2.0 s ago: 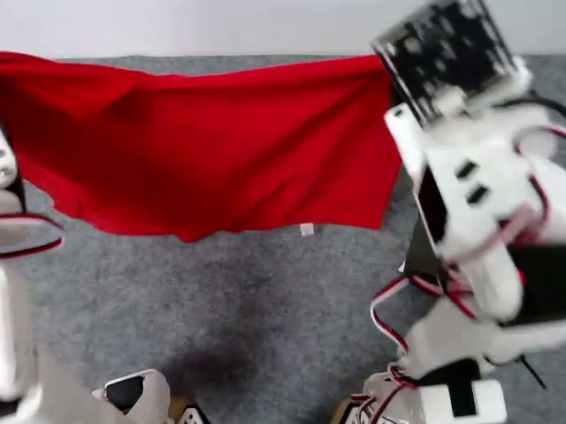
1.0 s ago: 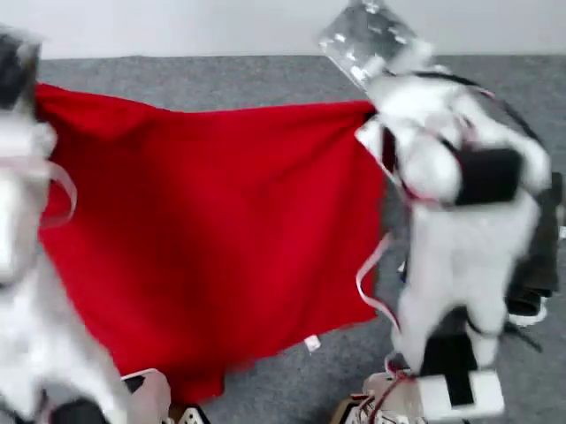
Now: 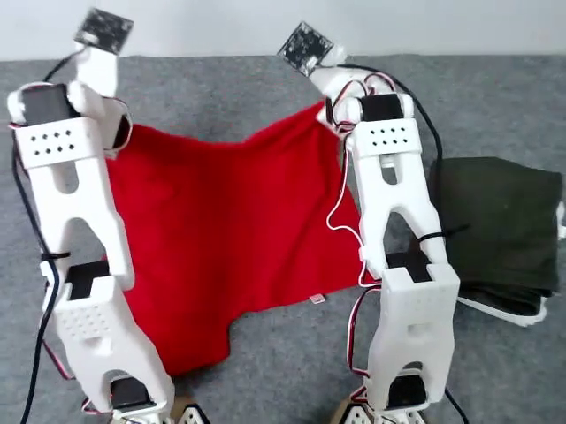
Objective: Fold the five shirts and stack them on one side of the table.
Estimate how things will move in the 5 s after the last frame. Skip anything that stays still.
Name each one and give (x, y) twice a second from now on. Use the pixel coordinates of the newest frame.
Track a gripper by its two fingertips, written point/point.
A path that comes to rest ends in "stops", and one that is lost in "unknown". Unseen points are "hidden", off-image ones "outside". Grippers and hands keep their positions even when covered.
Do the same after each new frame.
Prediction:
red shirt: (225, 234) (230, 254) (230, 264) (233, 270) (234, 270) (234, 270) (234, 270) (234, 270) (230, 269) stops
left gripper: (124, 143)/(117, 141) (147, 235)/(140, 232) (137, 287)/(131, 285) (139, 324)/(131, 324) (140, 328)/(118, 325) (125, 277)/(99, 275) (133, 260)/(114, 259) (147, 254)/(136, 253) (124, 265)/(113, 262) (139, 252)/(113, 249) (91, 268)/(66, 270)
right gripper: (331, 117)/(336, 111) (340, 168)/(345, 163) (362, 199)/(368, 194) (371, 233)/(378, 229) (369, 246)/(383, 236) (352, 224)/(371, 211) (344, 212)/(360, 201) (338, 203)/(351, 196) (353, 182)/(362, 178) (335, 181)/(348, 175) (302, 210)/(314, 202)

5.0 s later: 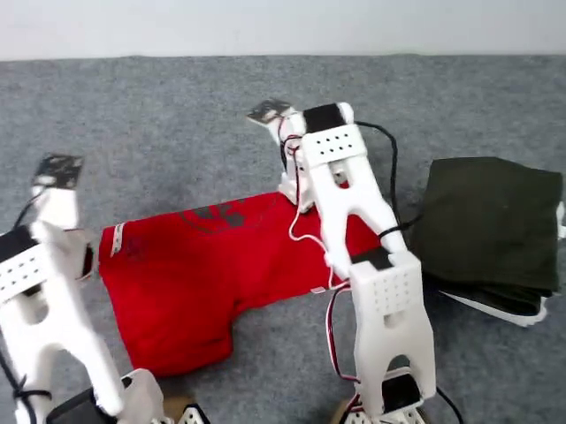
red shirt: (230, 269) (230, 269) (230, 269) (230, 269) (232, 265) (236, 259) (242, 253) (246, 250) stops
left gripper: (91, 268)/(66, 270) (25, 311)/(4, 315) (28, 317)/(7, 322) (27, 319)/(6, 324) (25, 319)/(4, 324) (23, 317)/(3, 322) stops
right gripper: (302, 210)/(314, 202) (230, 289)/(241, 276) (184, 350)/(190, 336) (176, 368)/(180, 357) (178, 355)/(181, 347) (185, 323)/(188, 316) (193, 288)/(196, 281) (191, 259)/(196, 250) (174, 260)/(180, 248) (160, 274)/(165, 265) (158, 277)/(163, 267)

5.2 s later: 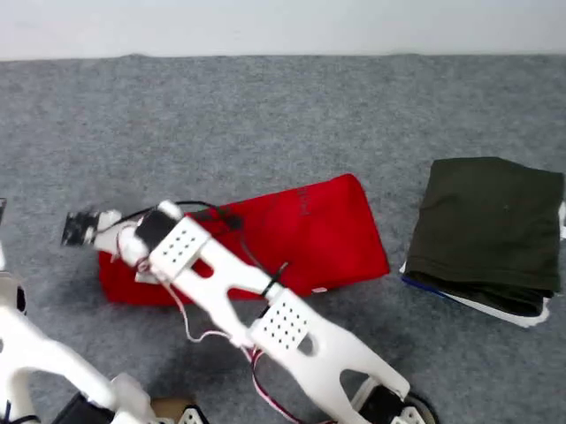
red shirt: (247, 249) (244, 252) (244, 252) (244, 252) (244, 252) (244, 252) (244, 252) (244, 252) (243, 252) (239, 253) (202, 256)
right gripper: (157, 278)/(163, 269) (151, 281)/(157, 271) (171, 251)/(178, 242) (178, 249)/(185, 240) (191, 260)/(197, 251) (197, 246)/(205, 237) (252, 242)/(266, 233) (308, 237)/(326, 230) (337, 237)/(355, 231) (327, 242)/(335, 238) (235, 247)/(241, 241)

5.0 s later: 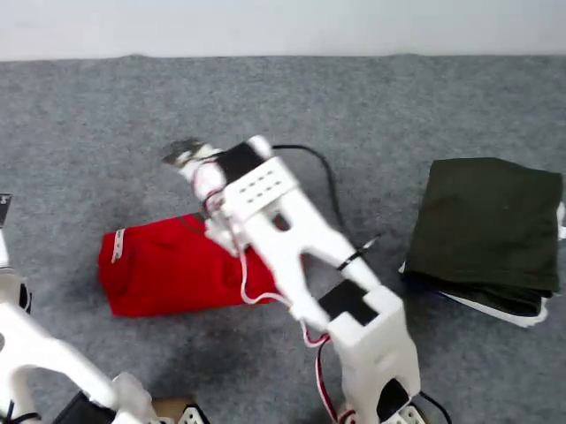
red shirt: (202, 256) (185, 262) (176, 264) (174, 262) (172, 261) (163, 275) (162, 278) (163, 277) (166, 275) (169, 273) (172, 271)
left gripper: (30, 311)/(9, 316) (30, 311)/(9, 316) (25, 312)/(7, 318) (17, 314)/(4, 320) (9, 316)/(1, 322) outside outside outside outside outside outside
right gripper: (235, 247)/(241, 241) (172, 267)/(176, 260) (148, 270)/(152, 262) (149, 262)/(155, 252) (150, 254)/(157, 243) (122, 321)/(126, 309) (126, 284)/(132, 273) (185, 233)/(191, 225) (182, 232)/(188, 225) (163, 240)/(169, 233) (145, 248)/(151, 240)

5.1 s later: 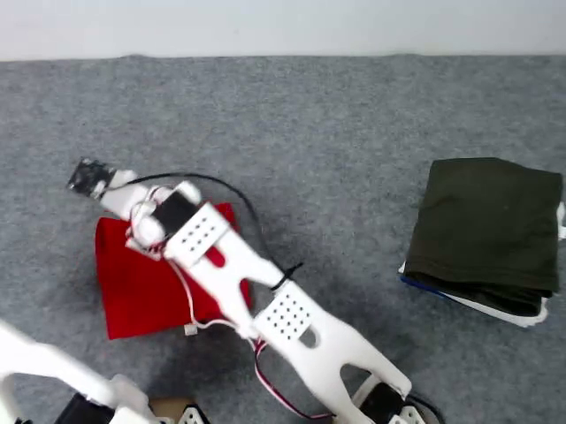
right gripper: (141, 250)/(147, 242) (132, 258)/(137, 250) (111, 261)/(116, 254) (120, 245)/(126, 237) (156, 232)/(162, 224) (133, 276)/(138, 269) (163, 252)/(169, 244) (194, 227)/(200, 220) (184, 226)/(191, 217) (186, 233)/(195, 223) (198, 249)/(211, 236)

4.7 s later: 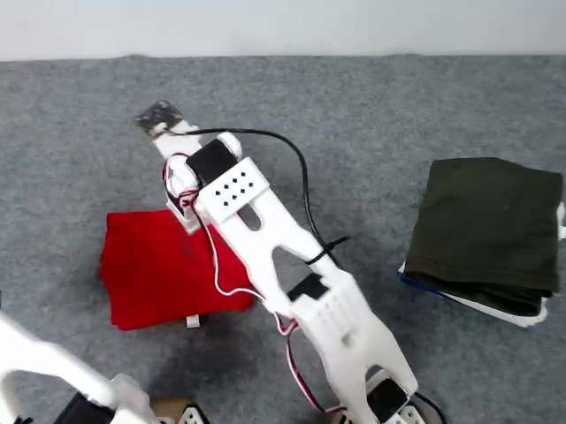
red shirt: (177, 264) (177, 264) (178, 265) (197, 255) (230, 239) (263, 222) (270, 219) stops
right gripper: (196, 234)/(208, 223) (199, 259)/(213, 244) (201, 283)/(219, 264) (226, 271)/(242, 253) (267, 235)/(278, 220) (308, 198)/(314, 188) (296, 206)/(313, 192) (292, 263)/(312, 246) (267, 269)/(284, 252) (235, 259)/(249, 243) (218, 254)/(232, 238)

